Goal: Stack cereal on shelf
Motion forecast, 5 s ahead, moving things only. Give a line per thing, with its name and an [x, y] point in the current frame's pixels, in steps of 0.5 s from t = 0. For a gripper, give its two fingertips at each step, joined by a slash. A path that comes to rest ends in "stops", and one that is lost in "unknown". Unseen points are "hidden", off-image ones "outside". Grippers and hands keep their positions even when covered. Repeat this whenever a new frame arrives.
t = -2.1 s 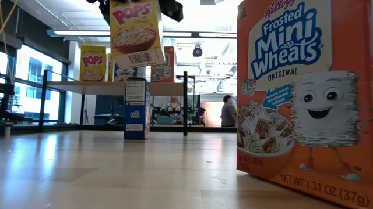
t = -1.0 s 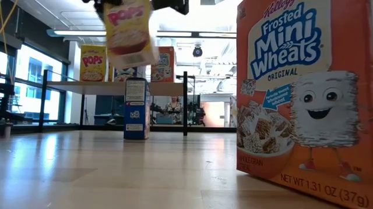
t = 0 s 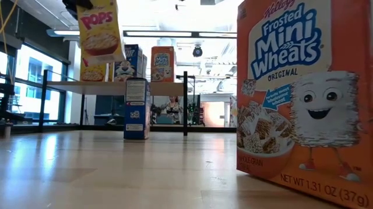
yellow Corn Pops box: [101, 30] [94, 37] [91, 34] [89, 34] [82, 31] [75, 27] [81, 37] [88, 45] [90, 55] [93, 59] [94, 59]
robot's left gripper: [99, 18]/[93, 8] [92, 24]/[87, 16] [88, 21]/[83, 14] [87, 22]/[82, 14] [86, 20]/[81, 13] [72, 14]/[68, 10] [80, 21]/[77, 20] [90, 30]/[86, 29] [90, 41]/[88, 40] [91, 46]/[89, 45] [93, 48]/[91, 46]
robot's right gripper: outside/[180, 7] outside/[195, 4] outside/[207, 6] outside outside/[246, 7] [252, 4]/[251, 19] [251, 9]/[249, 23] stops

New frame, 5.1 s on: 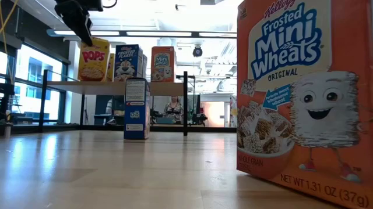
robot's left gripper: [93, 48]/[91, 46] [91, 49]/[89, 47] [90, 49]/[88, 48] [90, 49]/[87, 48] [86, 45]/[85, 45] [79, 36]/[80, 36] [76, 37]/[76, 33] [85, 51]/[85, 49] [85, 57]/[86, 56] [77, 56]/[79, 56] [80, 48]/[84, 43]

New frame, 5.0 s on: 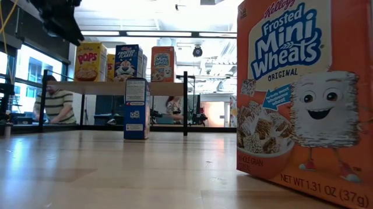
robot's left gripper: [80, 48]/[84, 43] [97, 23]/[103, 16] [111, 30]/[119, 25] [119, 30]/[128, 27] [121, 39]/[131, 37] [126, 51]/[137, 48] [122, 54]/[133, 52] [121, 56]/[132, 53] [119, 57]/[130, 54] [115, 58]/[127, 56] [116, 58]/[127, 56]

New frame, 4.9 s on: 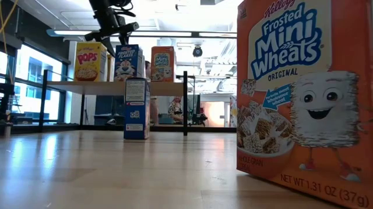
robot's left gripper: [115, 58]/[127, 56] [119, 57]/[130, 55] [120, 56]/[131, 53] [117, 44]/[127, 40] [121, 23]/[129, 15] [117, 10]/outside [115, 4]/outside [115, 4]/outside [113, 4]/outside outside outside
robot's right gripper: [251, 6]/[250, 22] [251, 6]/[250, 22] [251, 6]/[250, 22] [251, 6]/[250, 22] outside/[247, 13] outside outside outside outside outside outside

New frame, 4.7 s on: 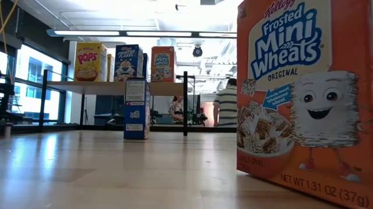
robot's right gripper: outside outside outside outside outside/[315, 10] outside/[332, 7] outside/[329, 10] outside/[328, 16] outside/[321, 3] outside/[310, 11] outside/[320, 33]

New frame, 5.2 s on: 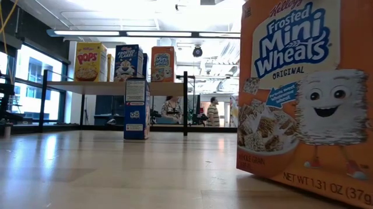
orange Mini Wheats box: [311, 95] [312, 91] [269, 62] [202, 39] [173, 38] [167, 41] [163, 41] [167, 47] [168, 49] stops
robot's right gripper: [293, 9]/[330, 49] [296, 18]/[321, 47] outside/[298, 19] outside/[217, 17] [174, 27]/[180, 35] [173, 31]/[177, 36] [171, 35]/[171, 37] [173, 42]/[173, 43] [175, 46]/[174, 46] stops

